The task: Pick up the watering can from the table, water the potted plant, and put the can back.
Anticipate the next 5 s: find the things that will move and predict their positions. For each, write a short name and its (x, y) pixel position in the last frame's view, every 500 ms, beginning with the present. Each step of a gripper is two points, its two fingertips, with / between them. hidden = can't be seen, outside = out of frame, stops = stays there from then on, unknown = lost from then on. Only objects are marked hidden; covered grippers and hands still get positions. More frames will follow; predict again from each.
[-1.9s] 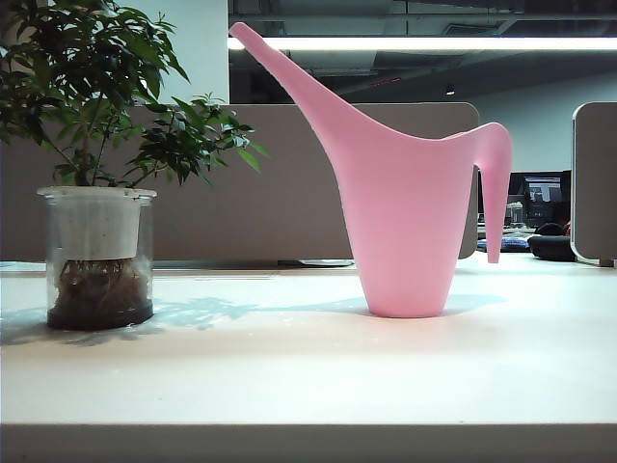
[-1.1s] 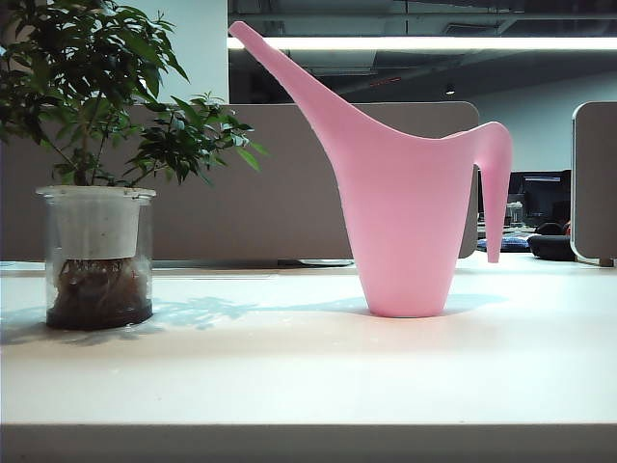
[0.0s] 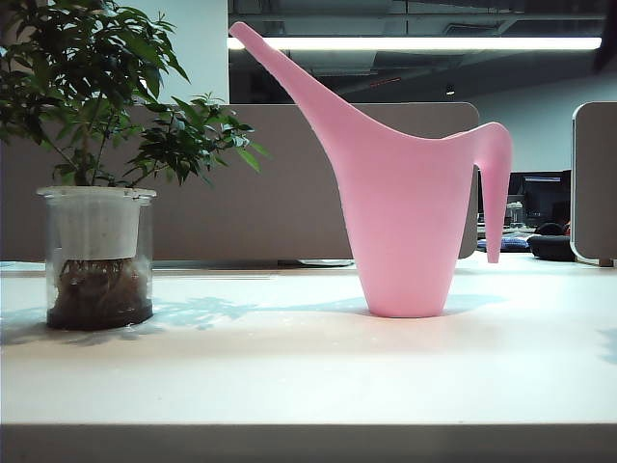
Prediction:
pink watering can: (397, 191) (397, 191) (398, 191) (400, 191) (408, 170) (411, 130) (362, 95) (362, 90) (370, 93) stops
robot's right gripper: (597, 72)/outside (517, 170)/(563, 171) (482, 202)/(519, 202) (473, 200)/(508, 198) (480, 187)/(498, 186) (498, 100)/(518, 95) (424, 31)/(441, 20) (419, 16)/(434, 0) (420, 7)/outside (404, 3)/outside outside

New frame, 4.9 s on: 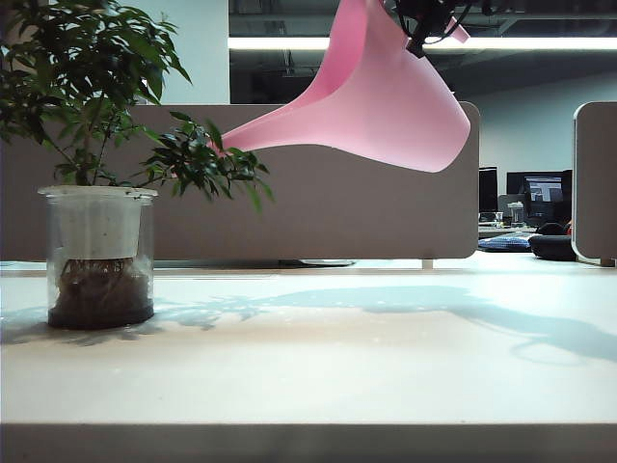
pink watering can: (371, 99) (368, 84) (364, 89) (367, 108) (383, 136) (394, 165) (392, 180) (389, 192) stops
robot's right gripper: (399, 2)/outside outside (399, 9)/outside (444, 47)/(462, 38) (474, 130)/(494, 131) (475, 166)/(494, 168) (475, 186)/(494, 188) (468, 196)/(500, 200) (472, 189)/(512, 193) (485, 158)/(535, 164) outside

